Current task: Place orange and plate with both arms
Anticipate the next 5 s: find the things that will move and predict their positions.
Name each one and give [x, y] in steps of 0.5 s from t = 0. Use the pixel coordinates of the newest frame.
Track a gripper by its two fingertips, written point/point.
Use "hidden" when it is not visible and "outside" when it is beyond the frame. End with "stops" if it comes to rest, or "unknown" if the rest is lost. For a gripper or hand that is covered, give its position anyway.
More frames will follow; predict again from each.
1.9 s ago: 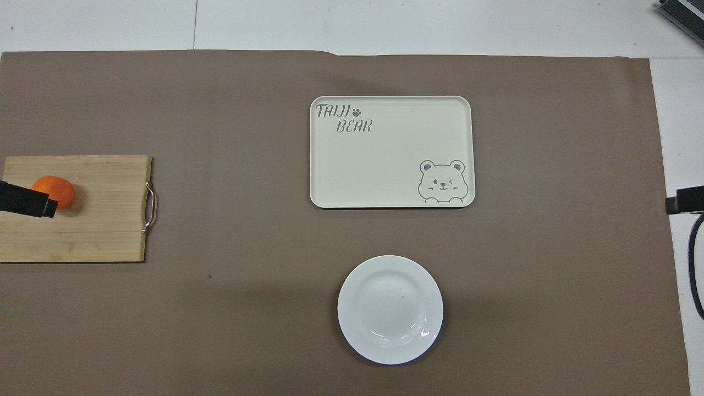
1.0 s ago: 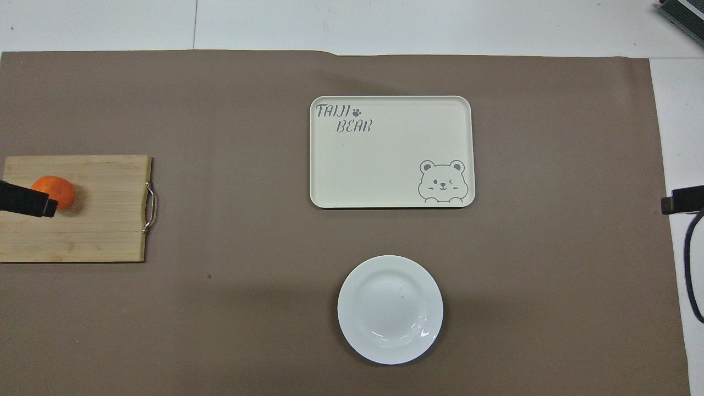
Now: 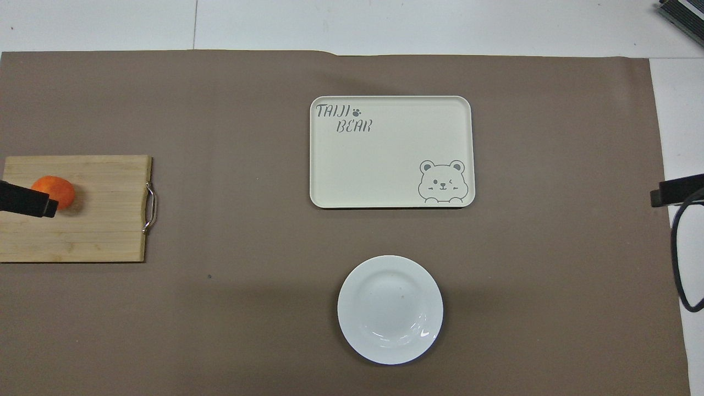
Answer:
orange: [53, 192] [53, 192] [53, 192] [53, 192] [53, 192] [53, 192] [52, 192] [48, 193] [43, 196] [61, 192] [108, 184]
robot's left gripper: [48, 207]/outside [48, 208]/outside [49, 207]/outside [32, 198]/outside [17, 184]/outside [34, 173]/outside [72, 181]/[29, 179] [69, 187]/[25, 183] [61, 194]/[17, 190] [55, 192]/[20, 188] [112, 184]/[77, 173]

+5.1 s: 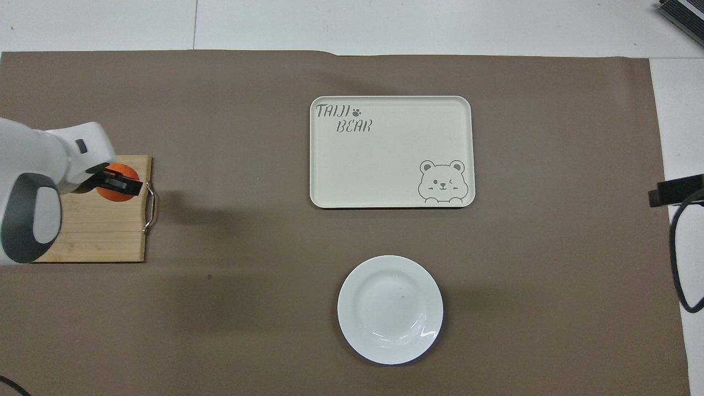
orange: [117, 183] [259, 211] hidden hidden hidden hidden [385, 301] stops
robot's left gripper: [137, 184]/[103, 172] [288, 218]/[254, 208] [387, 292]/[353, 282] [403, 307]/[371, 297] [407, 307]/[366, 295] [384, 286]/[340, 277] [276, 239]/[230, 231] [178, 201]/[129, 191] [108, 183]/[46, 172] [84, 177]/[20, 169] [87, 200]/[23, 191]
robot's right gripper: outside/[655, 198] outside/[655, 198] outside/[655, 198] outside/[655, 198] outside/[655, 198] outside/[657, 198] outside/[654, 200] [679, 208]/[621, 208] [608, 222]/[564, 219] [549, 233]/[513, 230] [504, 244]/[478, 245]

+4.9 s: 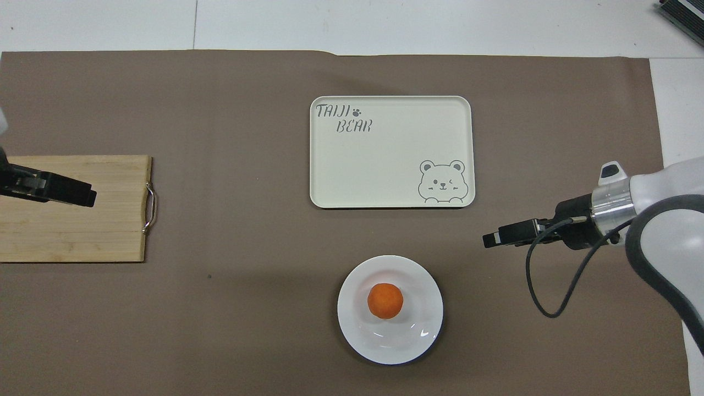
orange: [385, 300] [385, 300] [385, 300] [385, 300] [385, 300] [385, 300] [385, 301] [378, 302] [362, 327] [391, 317] [365, 291]
white round plate: [391, 309] [391, 309] [391, 309] [391, 309] [391, 309] [391, 309] [390, 310] [384, 311] [381, 311] [377, 295] [370, 269]
robot's left gripper: [87, 197]/[24, 188] [82, 200]/[18, 191] [80, 201]/[16, 191] [77, 199]/[12, 190] [73, 197]/[7, 188] [77, 196]/[13, 188] [89, 204]/[27, 195] [89, 204]/[27, 196] [88, 198]/[26, 191] [88, 194]/[26, 187] [88, 191]/[26, 184]
robot's right gripper: [514, 241]/[486, 241] [484, 250]/[462, 253] [465, 258]/[446, 263] [449, 274]/[433, 282] [448, 288]/[432, 296] [437, 300]/[421, 309] [430, 306]/[412, 314] [419, 309]/[414, 311] [417, 308]/[416, 308] [414, 294]/[413, 294] [407, 275]/[406, 275]

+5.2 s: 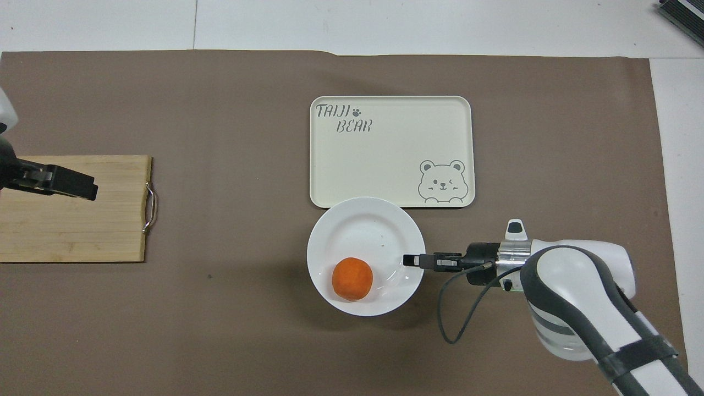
orange: [352, 278] [365, 233] [362, 175] [375, 124] [364, 127] [366, 128] [365, 139] [368, 137] [374, 133] stops
white round plate: [366, 256] [365, 213] [382, 174] [389, 146] [386, 137] [384, 143] [384, 151] [386, 150] stops
robot's right gripper: [405, 260]/[404, 260] [402, 222]/[401, 222] [421, 184]/[420, 184] [427, 151]/[426, 150] [419, 147]/[419, 146] [418, 151]/[417, 150] [418, 159]/[417, 158] [421, 157]/[420, 157] [430, 155]/[418, 149] [462, 139]/[435, 135] [496, 125]/[462, 126]

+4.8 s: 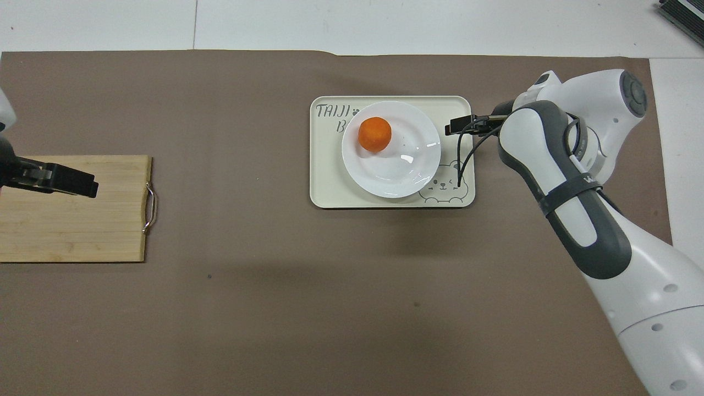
robot's left gripper: [90, 188]/[27, 181] [88, 189]/[25, 181] [84, 191]/[21, 183] [82, 193]/[18, 186] [80, 193]/[17, 185] [78, 193]/[14, 186] [77, 193]/[13, 186] stops
robot's right gripper: [478, 132]/[448, 131] [520, 126]/[483, 129] [560, 146]/[516, 142] [624, 172]/[577, 162] [694, 192]/[642, 182] outside/[681, 183] outside/[671, 187] outside/[679, 196] outside/[661, 207] outside/[654, 204] outside/[643, 194]

